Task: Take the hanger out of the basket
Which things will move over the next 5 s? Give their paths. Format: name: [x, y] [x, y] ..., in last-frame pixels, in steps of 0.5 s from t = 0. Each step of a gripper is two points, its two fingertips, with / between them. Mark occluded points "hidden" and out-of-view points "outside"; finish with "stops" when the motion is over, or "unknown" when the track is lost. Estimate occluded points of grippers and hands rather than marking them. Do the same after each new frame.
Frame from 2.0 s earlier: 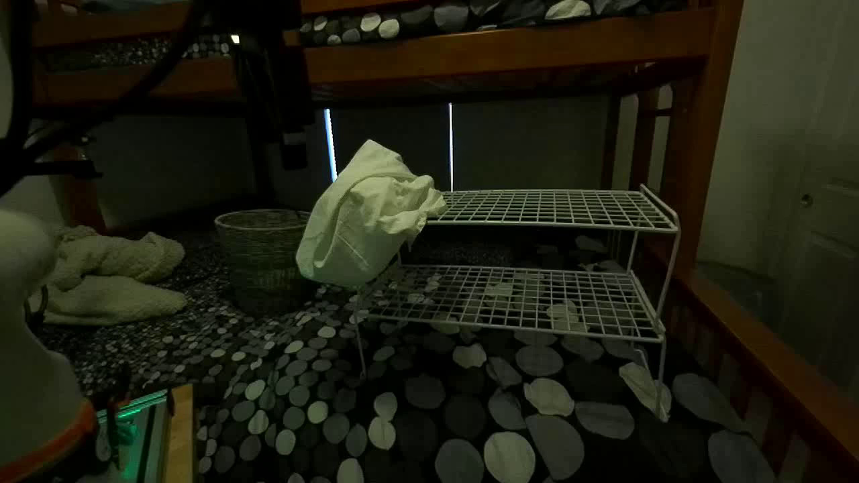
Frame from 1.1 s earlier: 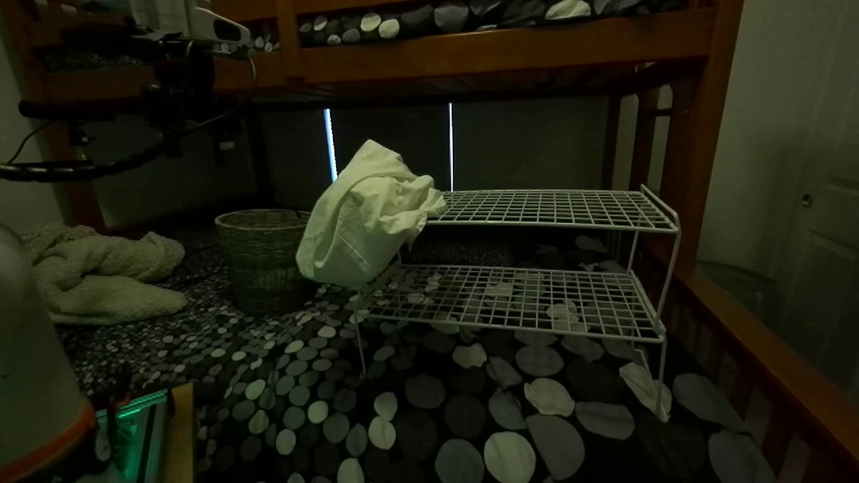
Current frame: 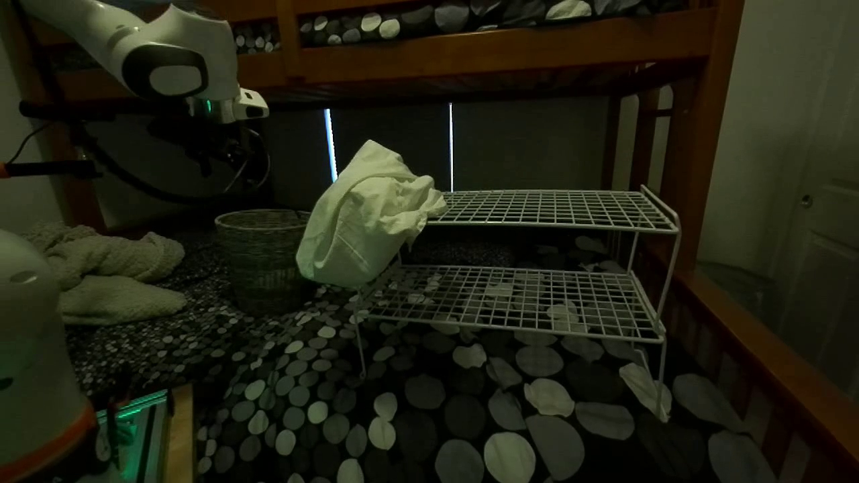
black clothes hanger: [275, 248] [275, 248] [275, 248] [275, 248] [275, 248] [278, 248] [281, 248] [285, 247] [294, 227] [297, 203] [282, 188]
gripper: [248, 187]/[210, 175] [239, 202]/[203, 190] [274, 197]/[240, 194] [281, 211]/[254, 209] [292, 209]/[269, 209] [301, 212]/[281, 213] [299, 211]/[294, 212] [296, 213]/[295, 213] [277, 176]/[275, 177] [282, 152]/[280, 152] [271, 118]/[269, 119]

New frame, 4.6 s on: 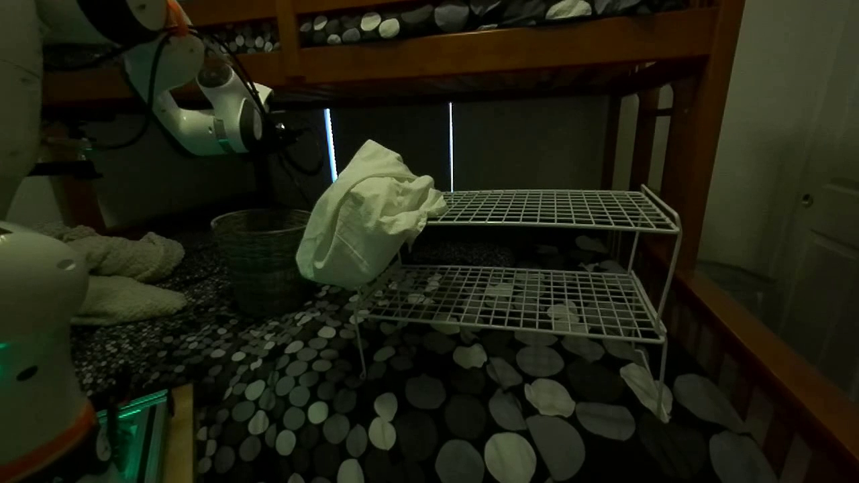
black clothes hanger: [298, 199] [278, 185] [258, 172] [255, 168] [277, 145] [292, 76] [327, 53] [368, 47] [409, 51] [452, 82] [484, 124]
gripper: [277, 147]/[275, 147] [277, 109]/[275, 110] [235, 120]/[233, 121] [209, 117]/[207, 118] [242, 80]/[240, 81] [247, 10]/[245, 13] outside outside outside [405, 23]/[403, 26] [445, 66]/[443, 69]

